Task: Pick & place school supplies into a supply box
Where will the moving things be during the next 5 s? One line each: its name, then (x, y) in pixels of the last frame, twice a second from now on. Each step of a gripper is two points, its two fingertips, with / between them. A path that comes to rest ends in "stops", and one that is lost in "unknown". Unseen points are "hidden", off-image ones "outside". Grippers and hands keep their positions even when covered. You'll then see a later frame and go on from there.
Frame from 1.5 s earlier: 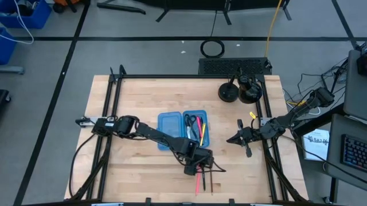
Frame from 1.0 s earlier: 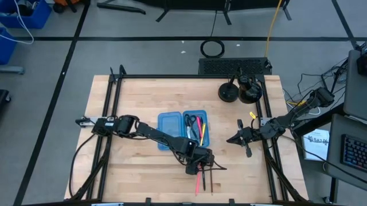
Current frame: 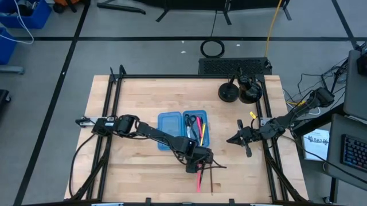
pink pen: (200, 177) (198, 177) (196, 177) (197, 175) (200, 169) (200, 164) (197, 128) stops
robot's left gripper: (200, 161)/(197, 160) (198, 164)/(196, 164) (197, 164)/(196, 164) (201, 158)/(200, 158) (201, 154)/(201, 154) (201, 138)/(201, 138) (201, 136)/(200, 136) (204, 124)/(199, 128) (202, 127)/(198, 131) (199, 128)/(195, 132) (199, 127)/(195, 131)

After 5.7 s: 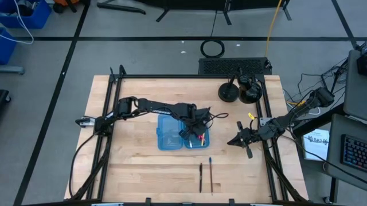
pink pen: (194, 128) (196, 129) hidden hidden hidden (194, 139) (190, 134) (189, 132) (190, 131) stops
robot's left gripper: (199, 128)/(196, 130) (199, 129)/(198, 129) (200, 131)/(200, 131) (198, 132)/(197, 132) (198, 142)/(197, 142) (196, 140)/(195, 140) (193, 134)/(192, 134) (190, 129)/(190, 129) (190, 129)/(190, 129) (192, 127)/(189, 127) (194, 127)/(192, 127)

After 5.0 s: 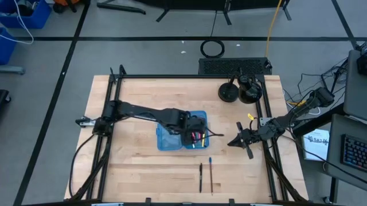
robot's left gripper: (194, 127)/(192, 127) (167, 129)/(167, 129) (157, 138)/(157, 138) (153, 134)/(153, 134) (153, 130)/(153, 130) (153, 130)/(153, 131) stops
robot's right gripper: (228, 144)/(228, 144) (228, 145)/(228, 145) (228, 145)/(228, 145) (227, 142)/(227, 142) (218, 133)/(218, 133) (214, 147)/(215, 147) (210, 161)/(217, 158) (208, 159)/(214, 157) (209, 161)/(213, 159) (207, 163)/(212, 161) (209, 165)/(214, 163)

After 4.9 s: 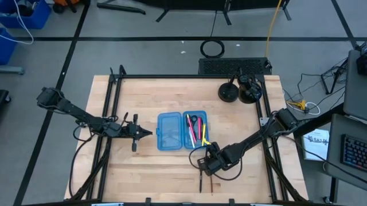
brown pencil with blue eraser: (211, 176) (213, 173) (217, 175) (214, 170) (206, 154) (207, 135) (197, 128) stops
robot's right gripper: (209, 165)/(213, 163) (212, 163)/(214, 162) (211, 162)/(211, 161) (209, 158)/(210, 158) (200, 139)/(200, 139) (203, 119)/(203, 119) (189, 114)/(189, 114) (189, 110)/(189, 110) (194, 115)/(194, 115) stops

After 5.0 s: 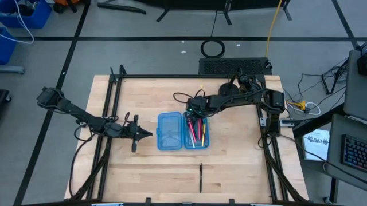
robot's left gripper: (152, 134)/(152, 135) (152, 134)/(152, 134) (152, 134)/(152, 134) (153, 134)/(152, 134) (152, 134)/(152, 134) (153, 129)/(153, 129) (152, 128)/(153, 128) (152, 125)/(152, 126) (168, 131)/(168, 131) (197, 164)/(197, 164) (204, 176)/(204, 176)
robot's right gripper: (196, 114)/(197, 114) (195, 114)/(196, 114) (193, 115)/(198, 114) (194, 115)/(200, 114) (192, 115)/(196, 112) (207, 109)/(207, 109) (216, 128)/(216, 127) (222, 128)/(222, 127) (222, 127)/(222, 127) (223, 131)/(223, 131) (229, 149)/(229, 149)

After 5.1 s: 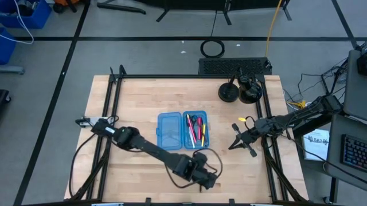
robot's left gripper: (205, 174)/(205, 174) (209, 169)/(209, 169) (207, 173)/(206, 174) (213, 165)/(204, 170) (201, 171)/(193, 170) (206, 181)/(199, 180) (206, 179)/(199, 178) (201, 177)/(196, 177) (196, 173)/(195, 173) (197, 173)/(196, 173) (201, 167)/(200, 168)

